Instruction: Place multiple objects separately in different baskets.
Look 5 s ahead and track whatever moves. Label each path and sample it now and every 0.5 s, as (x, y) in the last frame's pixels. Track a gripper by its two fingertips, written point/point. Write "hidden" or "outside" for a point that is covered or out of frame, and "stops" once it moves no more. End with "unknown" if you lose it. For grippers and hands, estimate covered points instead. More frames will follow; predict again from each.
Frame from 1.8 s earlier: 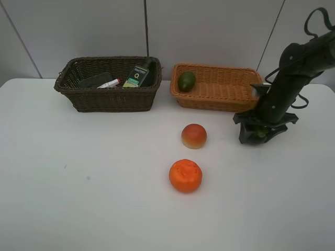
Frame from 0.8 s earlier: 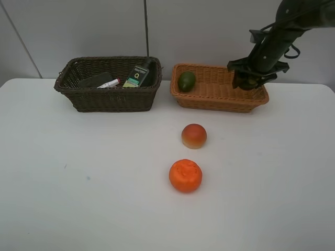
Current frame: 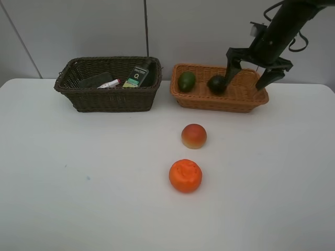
dark round mangosteen: (217, 85) hidden hidden hidden hidden hidden hidden (210, 84) stops
reddish tan round bun: (194, 136) (194, 136) (194, 136) (194, 136) (195, 136) (199, 117) (217, 82) (239, 77) (239, 83) (239, 81) hidden
black robot gripper: (226, 85)/(258, 89) (194, 122)/(227, 118) (178, 141)/(211, 131) (177, 145)/(208, 134) (181, 148)/(207, 136) (187, 127)/(210, 116) (204, 89)/(230, 82) (227, 80)/(255, 77) (231, 87)/(262, 85) (227, 101)/(261, 101) (197, 166)/(234, 152)

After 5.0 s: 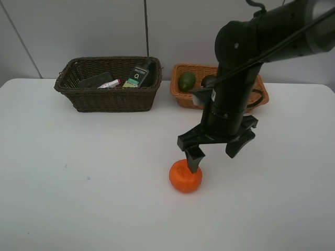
bright orange tangerine: (185, 176) (185, 176) (185, 176) (185, 176) (185, 176) (185, 176) (186, 176) (188, 170) (195, 112) (241, 82) (243, 84)
black robot gripper: (194, 172)/(231, 157) (171, 175)/(207, 156) (167, 180)/(203, 160) (168, 185)/(203, 165) (169, 190)/(202, 170) (170, 194)/(202, 174) (173, 195)/(202, 175) (176, 188)/(203, 169) (178, 126)/(210, 113) (224, 87)/(254, 86) (227, 87)/(257, 87)

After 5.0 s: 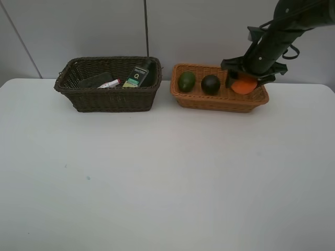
bright orange tangerine: (244, 83) (227, 91) stops
black robot gripper: (227, 87)/(258, 87) (225, 86)/(258, 86) (251, 89)/(288, 89) (286, 102)/(317, 102) (316, 117)/(334, 118) outside outside outside outside outside outside

